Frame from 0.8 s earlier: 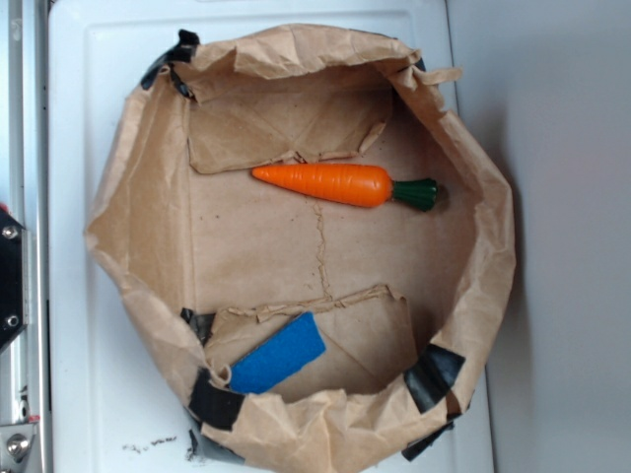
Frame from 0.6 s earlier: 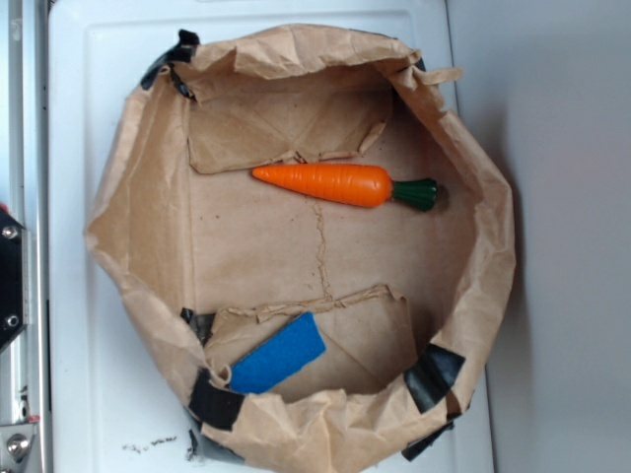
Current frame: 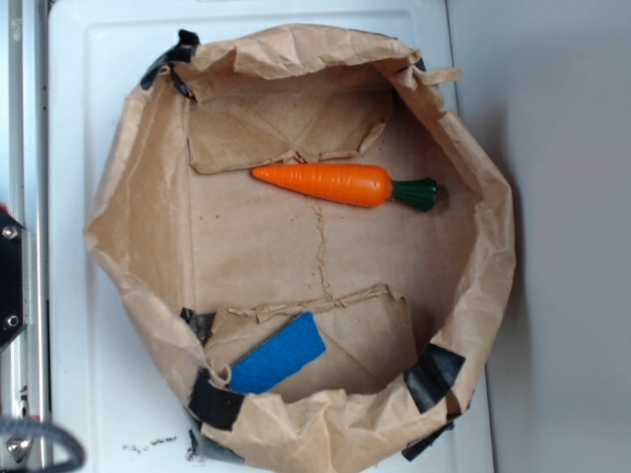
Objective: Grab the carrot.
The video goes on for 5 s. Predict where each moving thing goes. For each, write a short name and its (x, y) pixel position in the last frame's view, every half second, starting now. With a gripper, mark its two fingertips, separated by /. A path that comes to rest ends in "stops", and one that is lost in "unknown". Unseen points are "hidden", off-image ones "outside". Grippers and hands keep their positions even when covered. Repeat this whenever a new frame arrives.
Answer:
black robot gripper: outside (53, 92)/(45, 315) (63, 100)/(53, 314) (73, 107)/(61, 314) (186, 129)/(176, 309) (296, 151)/(287, 305) (294, 157)/(282, 303) (303, 163)/(292, 303) (313, 168)/(303, 302) (314, 163)/(307, 294) (298, 134)/(288, 260)

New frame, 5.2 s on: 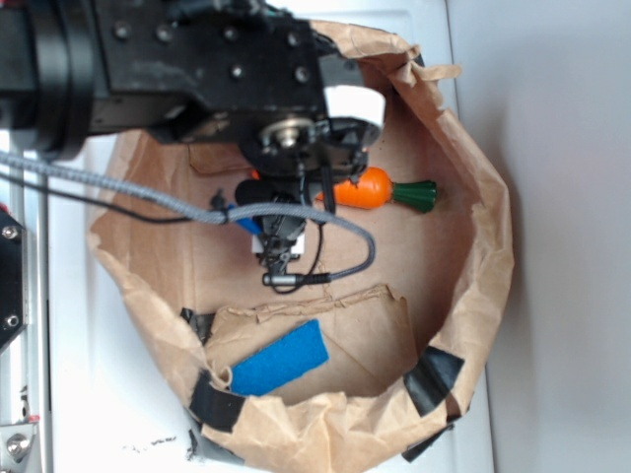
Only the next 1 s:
orange toy carrot: (347, 187) (343, 187) (325, 188)
black robot gripper: (290, 120)/(278, 243) (328, 146)/(316, 224) (315, 159)/(306, 223)

